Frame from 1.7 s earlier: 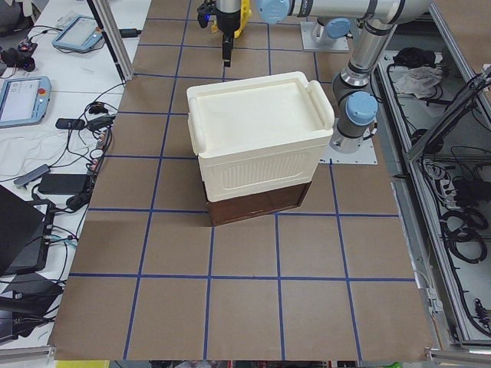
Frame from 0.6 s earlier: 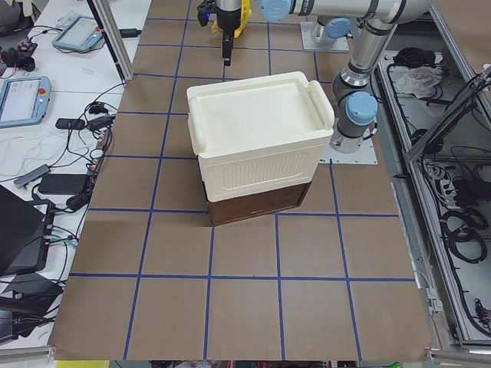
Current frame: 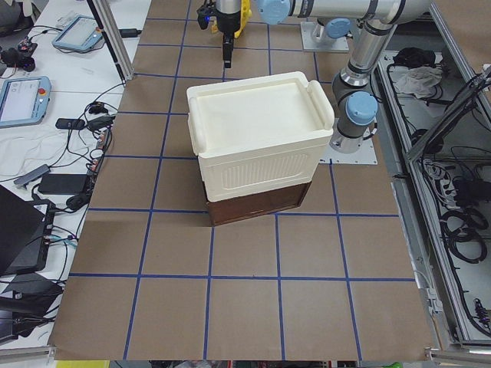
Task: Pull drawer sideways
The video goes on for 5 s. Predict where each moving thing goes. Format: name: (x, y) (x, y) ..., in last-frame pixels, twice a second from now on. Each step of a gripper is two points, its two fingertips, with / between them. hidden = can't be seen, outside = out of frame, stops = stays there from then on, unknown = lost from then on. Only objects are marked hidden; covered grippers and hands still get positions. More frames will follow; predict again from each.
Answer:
black gripper: (228, 67)/(228, 62) (227, 74)/(227, 68) (227, 80)/(227, 74) (227, 90)/(227, 85) (227, 102)/(227, 96) (226, 109)/(226, 103) (226, 116)/(226, 110) (226, 121)/(226, 116) (226, 123)/(226, 118) stops

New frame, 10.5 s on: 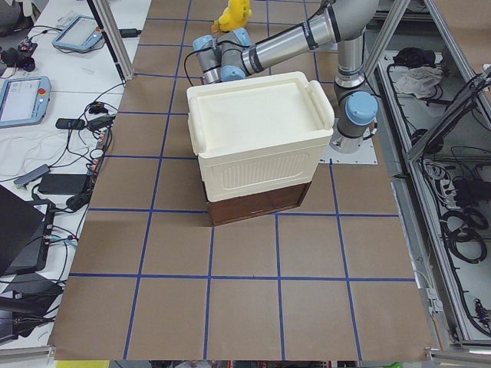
black gripper: (226, 117)/(226, 115) (226, 115)/(226, 112) (227, 112)/(227, 110) (227, 111)/(227, 108) (227, 109)/(227, 106) (226, 107)/(226, 105) (226, 106)/(226, 103) (225, 103)/(225, 101) (224, 101)/(224, 98) (223, 98)/(223, 96) (223, 96)/(223, 93)

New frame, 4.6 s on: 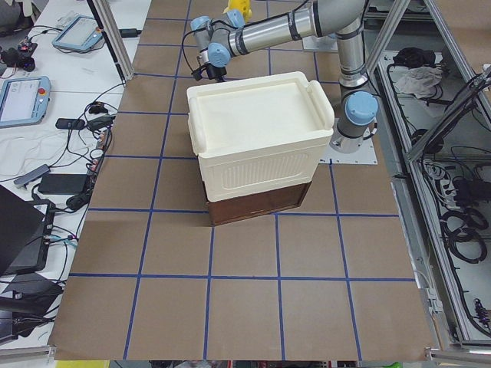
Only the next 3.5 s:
black gripper: (223, 98)/(223, 96) (223, 96)/(223, 93) (224, 94)/(224, 90) (224, 92)/(224, 87) (220, 76)/(220, 71) (216, 59)/(216, 54) (215, 55)/(215, 49) (216, 61)/(216, 56)

